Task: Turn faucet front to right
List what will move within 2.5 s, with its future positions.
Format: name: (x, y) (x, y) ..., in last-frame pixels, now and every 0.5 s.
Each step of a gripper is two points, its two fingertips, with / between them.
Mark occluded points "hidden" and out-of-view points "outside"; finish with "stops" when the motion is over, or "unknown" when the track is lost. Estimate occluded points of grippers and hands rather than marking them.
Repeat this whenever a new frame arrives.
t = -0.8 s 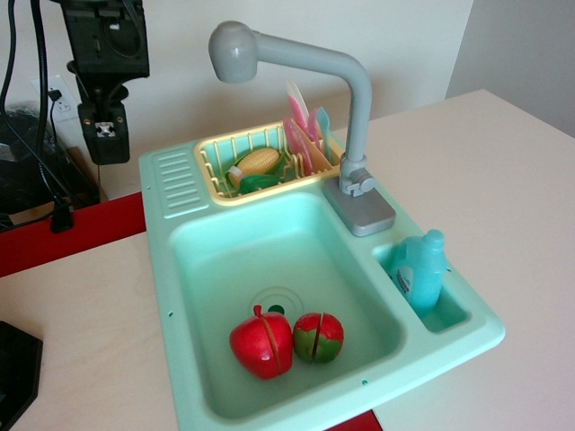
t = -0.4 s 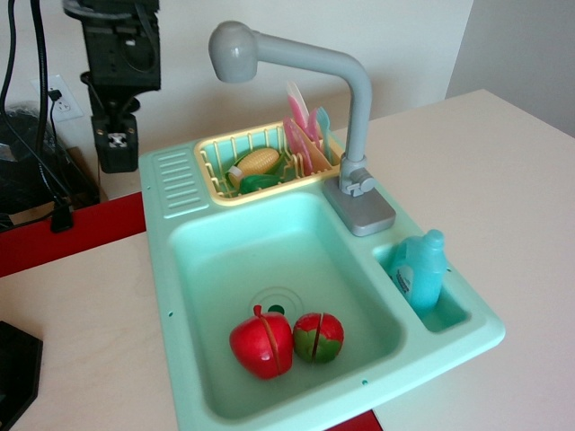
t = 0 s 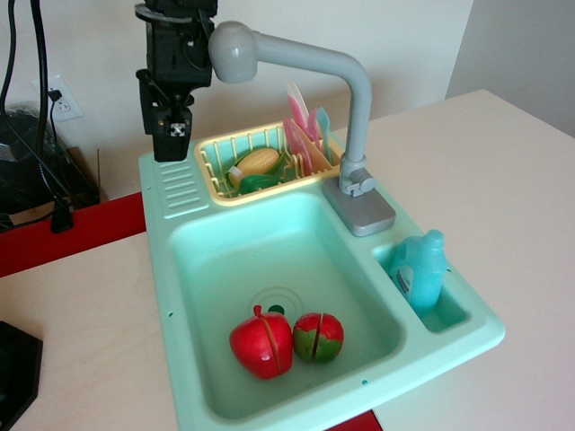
grey toy faucet: (307, 84) (310, 87) (319, 93) (323, 96) stops
black robot gripper: (171, 159)/(158, 134) (195, 167)/(183, 139) (214, 185)/(203, 153) (200, 183)/(187, 150) (180, 168)/(165, 139) (146, 167)/(137, 146)

